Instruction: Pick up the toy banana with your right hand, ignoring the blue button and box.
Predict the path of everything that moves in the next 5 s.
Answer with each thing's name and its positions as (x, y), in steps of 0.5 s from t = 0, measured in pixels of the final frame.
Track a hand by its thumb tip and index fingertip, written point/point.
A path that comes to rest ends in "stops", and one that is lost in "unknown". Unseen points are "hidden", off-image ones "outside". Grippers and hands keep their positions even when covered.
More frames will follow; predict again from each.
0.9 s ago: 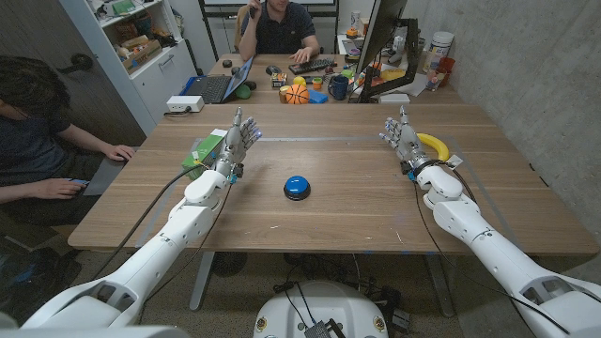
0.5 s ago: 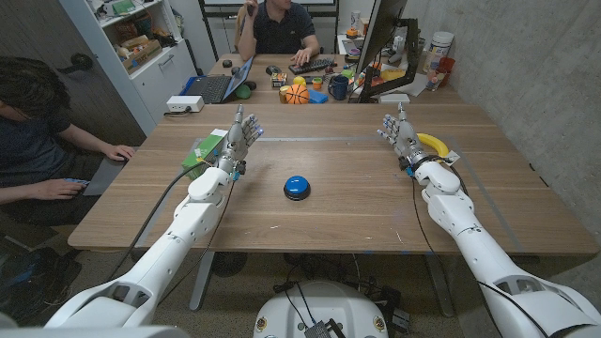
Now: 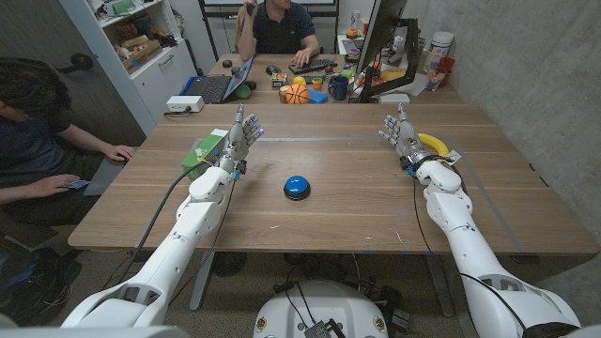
right robot hand: (400, 103)/(387, 116) (403, 101)/(393, 114) (400, 102)/(400, 109) (398, 104)/(407, 105) (397, 109)/(411, 103) (406, 116)/(421, 107) (417, 124)/(434, 114) (427, 137)/(447, 127) (433, 145)/(453, 136) (435, 149)/(452, 140) (434, 149)/(450, 141)

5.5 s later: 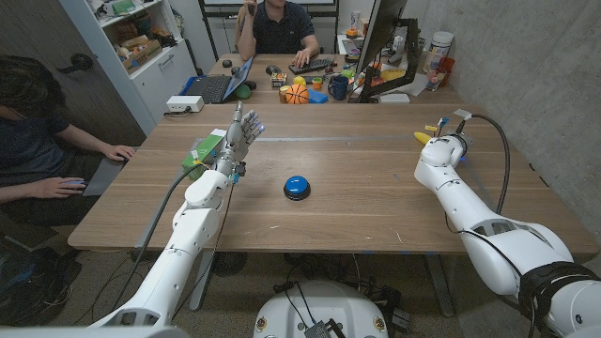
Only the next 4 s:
yellow toy banana: (434, 146) (434, 144) (435, 142) (437, 133) (437, 125) (434, 112) (431, 99) (430, 86) (428, 79)
right robot hand: (433, 149)/(447, 142) (433, 148)/(446, 141) (434, 146)/(447, 138) (435, 137)/(448, 128) (436, 128)/(449, 117) (433, 115)/(447, 105) (431, 101)/(445, 93) (428, 87)/(443, 79) (426, 81)/(442, 73)

